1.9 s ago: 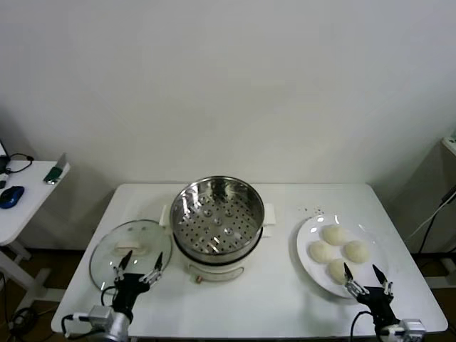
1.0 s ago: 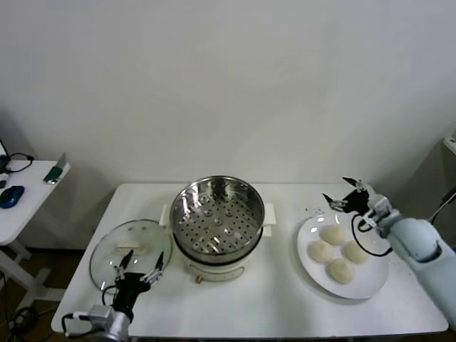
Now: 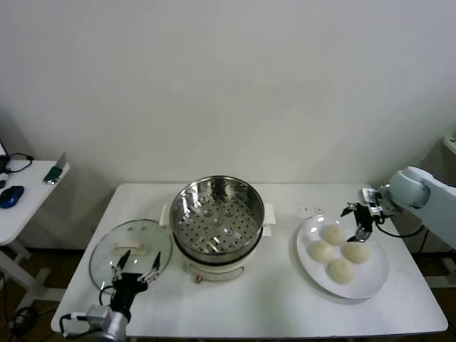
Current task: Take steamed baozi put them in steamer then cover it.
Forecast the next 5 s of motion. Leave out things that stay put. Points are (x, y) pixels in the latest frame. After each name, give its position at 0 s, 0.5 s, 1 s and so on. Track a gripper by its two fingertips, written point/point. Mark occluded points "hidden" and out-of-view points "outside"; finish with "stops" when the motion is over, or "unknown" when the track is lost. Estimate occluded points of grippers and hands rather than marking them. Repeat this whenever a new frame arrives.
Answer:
white baozi: (333, 234) (333, 234) (333, 234) (331, 224) (297, 198) (250, 185) (224, 196) (217, 201) stops
robot's left gripper: (131, 249)/(161, 250) (131, 248)/(160, 249) (131, 247)/(161, 248) (131, 245)/(161, 247) (132, 245)/(162, 246) (131, 242)/(161, 243) (132, 242)/(161, 244) (132, 242)/(161, 243) (135, 241)/(164, 242) (133, 239)/(162, 240) (130, 240)/(159, 241)
robot's right gripper: (343, 221)/(350, 246) (337, 222)/(344, 245) (335, 225)/(340, 246) (331, 216)/(337, 235) (277, 172)/(293, 190) (227, 185)/(251, 193) (212, 197)/(235, 200) (207, 199)/(231, 202) (233, 176)/(258, 188) (314, 195)/(328, 220) (331, 232)/(338, 258)

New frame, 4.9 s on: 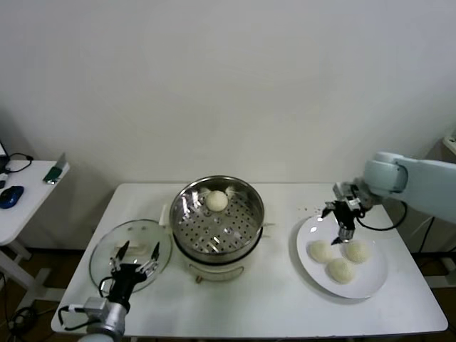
white baozi: (321, 251) (321, 251) (321, 251) (320, 245) (312, 222) (280, 177) (250, 192) (220, 207) (195, 219) stops
robot's right gripper: (330, 228)/(337, 254) (333, 240)/(337, 266) (325, 239)/(329, 264) (322, 241)/(325, 259) (317, 200)/(321, 218) (253, 160)/(256, 180) (210, 184)/(213, 204) (201, 202)/(204, 221) (199, 207)/(203, 229) (227, 187)/(235, 212) (319, 208)/(330, 235)

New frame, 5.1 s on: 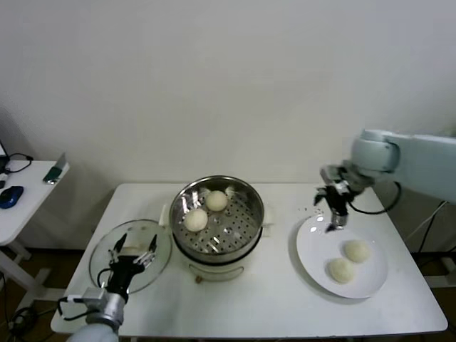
white baozi: (341, 270) (341, 270) (341, 270) (341, 269) (335, 244) (294, 214) (250, 195) (234, 216) (219, 237) (216, 241) (216, 241)
robot's right gripper: (330, 218)/(340, 245) (346, 252)/(357, 280) (345, 258)/(353, 286) (342, 260)/(348, 283) (333, 231)/(342, 252) (281, 172)/(300, 188) (230, 202)/(256, 209) (212, 229)/(237, 234) (208, 237)/(231, 243) (208, 225)/(236, 233) (276, 179)/(299, 199)

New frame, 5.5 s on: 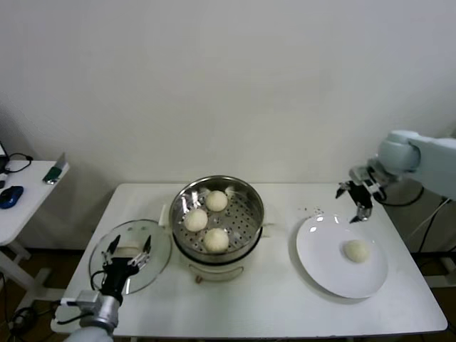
white baozi: (356, 251) (356, 251) (356, 251) (350, 242) (324, 204) (277, 189) (244, 201) (239, 215) (238, 218) stops
robot's right gripper: (345, 206)/(357, 231) (359, 234)/(369, 260) (357, 239)/(366, 263) (356, 240)/(363, 260) (332, 198)/(339, 218) (268, 174)/(274, 195) (244, 196)/(250, 217) (241, 207)/(247, 227) (236, 204)/(244, 229) (233, 167)/(231, 193) (296, 139)/(278, 159)

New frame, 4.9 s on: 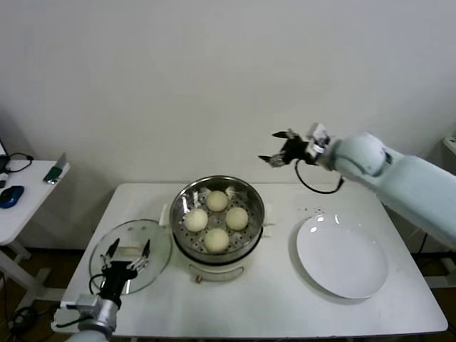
glass lid with white handle: (131, 256) (131, 256) (131, 256) (131, 256) (131, 256) (131, 256) (131, 256) (126, 254) (119, 242) (141, 232) (163, 222)
robot's left gripper: (120, 237)/(150, 238) (114, 240)/(144, 244) (90, 234)/(121, 242) (107, 239)/(123, 252) (116, 237)/(126, 250) (118, 230)/(125, 244) (122, 231)/(127, 241) (123, 234)/(124, 236) (113, 222)/(114, 223) (99, 189)/(100, 190) (134, 183)/(135, 184)
robot's right gripper: (281, 139)/(265, 160) (337, 157)/(313, 169) (371, 233)/(344, 237) (364, 260)/(336, 262) (365, 274)/(336, 274) (367, 278)/(338, 278) (366, 280)/(336, 280) (365, 278)/(336, 278) (368, 275)/(339, 276) (367, 274)/(338, 275) (362, 268)/(333, 270)

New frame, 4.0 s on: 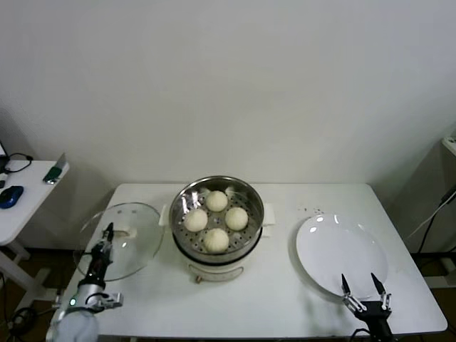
glass lid with white handle: (119, 242) (141, 232) (163, 222) (185, 212) (209, 213) (219, 214) stops
robot's left gripper: (113, 222)/(114, 223) (99, 189)/(100, 190) (134, 183)/(135, 184) (176, 185)/(177, 187) (208, 186)/(209, 188) (214, 188)/(215, 190) (210, 190)/(211, 192) (212, 193)/(212, 195) (208, 189)/(213, 203) (178, 183)/(199, 204) (122, 206)/(154, 215)
robot's right gripper: (368, 275)/(339, 276) (367, 274)/(338, 275) (362, 268)/(333, 270) (360, 267)/(331, 269) (361, 267)/(332, 269) (363, 266)/(334, 268) (365, 265)/(336, 267) (365, 265)/(335, 267) (360, 265)/(331, 267) (362, 262)/(332, 262) (363, 261)/(333, 261)

